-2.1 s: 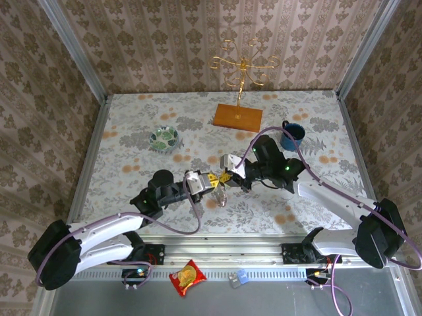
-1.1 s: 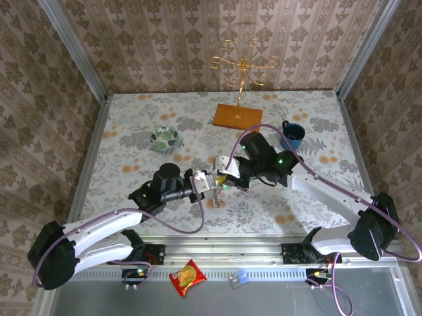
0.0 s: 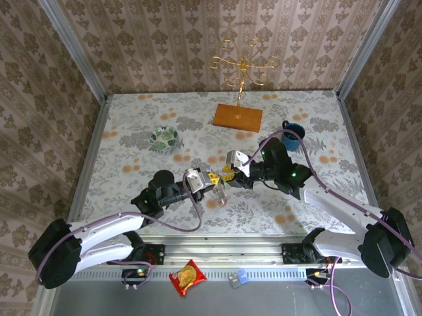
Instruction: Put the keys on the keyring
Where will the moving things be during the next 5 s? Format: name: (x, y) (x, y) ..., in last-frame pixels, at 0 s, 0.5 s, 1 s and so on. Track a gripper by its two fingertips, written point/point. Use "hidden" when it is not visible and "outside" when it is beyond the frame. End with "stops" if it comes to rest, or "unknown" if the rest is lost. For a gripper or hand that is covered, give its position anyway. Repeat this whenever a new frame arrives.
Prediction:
metal keyring plate with small rings: (221, 190) (224, 190) (227, 191) (230, 192) (226, 191) (224, 191) (223, 190) stops
robot's right gripper: (222, 178)/(223, 171) (221, 179)/(221, 178) (220, 177)/(220, 177) (221, 180)/(221, 176) (223, 180)/(224, 172) (223, 179)/(223, 178) (226, 176)/(226, 176) (224, 181)/(225, 175) (223, 182)/(224, 177) (221, 181)/(221, 178) (221, 182)/(221, 181)

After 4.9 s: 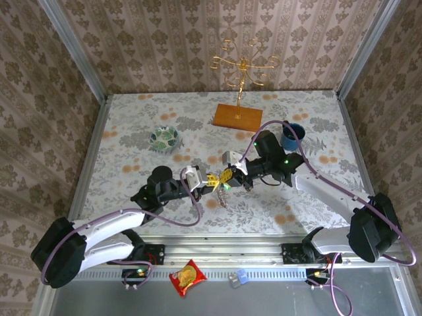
robot's right gripper: (221, 181)/(221, 181) (220, 184)/(220, 183) (219, 183)/(219, 182) (220, 183)/(220, 183) (220, 183)/(220, 183) (219, 183)/(219, 182) (222, 181)/(222, 181) (223, 185)/(224, 176) (223, 185)/(223, 175) (221, 187)/(221, 180) (224, 189)/(224, 176)

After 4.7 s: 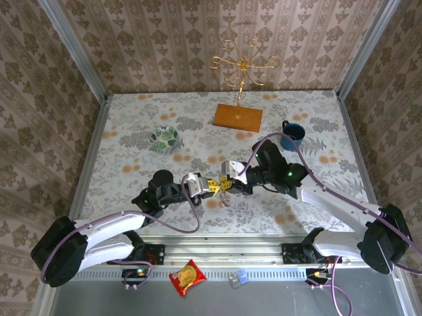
metal keyring plate with small rings: (224, 194) (220, 195) (218, 195) (219, 194) (220, 190) (219, 189) (219, 187) (219, 188) (218, 191) (215, 195) (215, 204)
key with green tag: hidden hidden (221, 187) (221, 185) (220, 177) hidden hidden hidden hidden (222, 189) (219, 210)
key with black tag: hidden hidden (220, 185) (220, 184) (220, 181) (221, 180) (222, 179) (222, 180) (221, 184) (220, 187) (219, 204)
robot's left gripper: (220, 186)/(220, 186) (216, 185)/(217, 185) (216, 185)/(216, 186) (216, 185)/(216, 186) (215, 181)/(215, 182) (214, 179)/(215, 179) (216, 176)/(216, 176) (213, 175)/(214, 176) (213, 181)/(214, 182) stops
robot's right gripper: (221, 187)/(221, 182) (226, 191)/(228, 178) (220, 188)/(222, 180) (220, 187)/(222, 177) (222, 176)/(223, 175) (224, 175)/(224, 174) (226, 172)/(226, 172) (229, 173)/(229, 172) (226, 182)/(227, 177) (224, 192)/(226, 180) (218, 193)/(220, 183)

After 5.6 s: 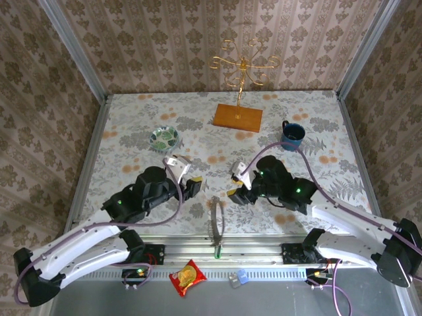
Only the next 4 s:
metal keyring plate with small rings: (217, 222) (229, 222) (229, 222) (228, 223) (226, 204) (214, 182) stops
key with green tag: (218, 251) (220, 252) (220, 252) (220, 252) (232, 236) (227, 209) stops
key with black tag: (220, 247) (233, 251) (233, 251) (233, 251) (239, 226) (233, 196) stops
robot's left gripper: (188, 169)/(201, 179) (195, 204)/(212, 209) (200, 215)/(213, 216) (209, 221)/(215, 220) (211, 200)/(212, 200) (201, 184)/(201, 184) (165, 168)/(187, 162) (112, 169)/(136, 164) (126, 155)/(149, 154)
robot's right gripper: (228, 193)/(233, 182) (237, 205)/(247, 201) (238, 225)/(248, 223) (234, 211)/(241, 211) (249, 196)/(256, 197) (252, 193)/(260, 193) (270, 169)/(282, 171) (290, 157)/(306, 158) (284, 152)/(299, 152)

